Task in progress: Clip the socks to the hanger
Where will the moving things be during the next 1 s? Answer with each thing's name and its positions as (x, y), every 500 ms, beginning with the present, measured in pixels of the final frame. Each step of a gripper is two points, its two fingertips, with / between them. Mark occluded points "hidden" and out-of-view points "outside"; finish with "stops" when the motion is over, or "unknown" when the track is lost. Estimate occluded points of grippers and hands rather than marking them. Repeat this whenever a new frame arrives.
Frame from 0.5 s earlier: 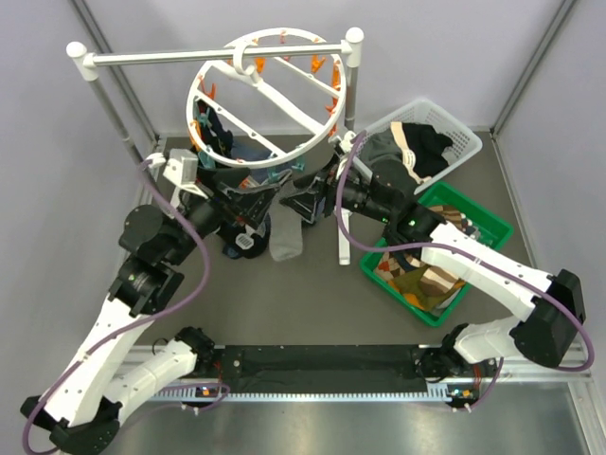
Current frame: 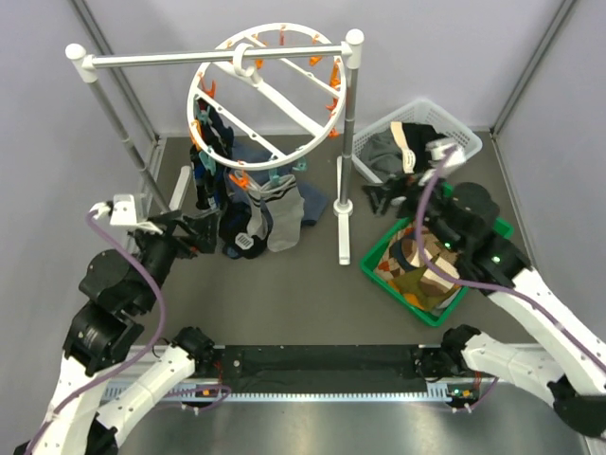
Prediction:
robot's left gripper: (182, 209)/(217, 209) (114, 252)/(148, 240) (108, 265)/(139, 251)
robot's right gripper: (364, 183)/(399, 174) (459, 213)/(499, 221) (473, 221)/(514, 232)

